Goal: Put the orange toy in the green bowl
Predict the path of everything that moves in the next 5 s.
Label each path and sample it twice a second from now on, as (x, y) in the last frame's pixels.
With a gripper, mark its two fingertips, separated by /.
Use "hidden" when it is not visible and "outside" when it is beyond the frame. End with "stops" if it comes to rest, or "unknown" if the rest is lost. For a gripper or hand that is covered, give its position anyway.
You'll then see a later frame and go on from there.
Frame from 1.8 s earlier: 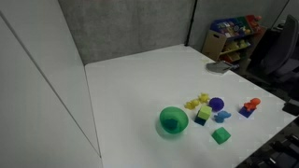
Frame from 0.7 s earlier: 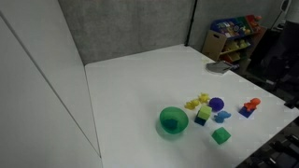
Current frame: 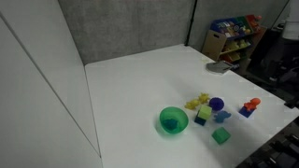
gripper: outside/(276, 86) outside/(280, 87) outside/(277, 90) outside/(276, 90) (296, 94)/(272, 90) (290, 102)/(268, 94) (279, 106)/(260, 96) (273, 106)/(255, 96) (267, 107)/(254, 99) (261, 105)/(255, 102) (259, 102)/(255, 100)

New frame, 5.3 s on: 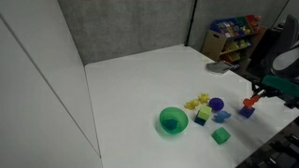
orange toy: (251, 101) (245, 100) (242, 101) (239, 102) (230, 100) (223, 100) (216, 101) (216, 102) (214, 103) (211, 104) (208, 103)
gripper: (257, 99)/(253, 98) (250, 96)/(247, 95) (246, 97)/(242, 97) (245, 98)/(242, 98) (235, 94)/(232, 94) (223, 95)/(221, 96) (217, 96)/(216, 97) (217, 96)/(216, 97) (214, 99)/(213, 100) (211, 98)/(211, 100) (208, 98)/(209, 100)

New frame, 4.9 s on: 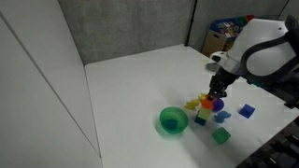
gripper: (209, 98)/(210, 100) (207, 99)/(208, 101) (208, 101)/(210, 103) (209, 102)/(210, 104) (207, 98)/(214, 107) (205, 89)/(214, 102) (214, 78)/(218, 90) (240, 71)/(237, 81) (283, 66)/(275, 74) outside outside

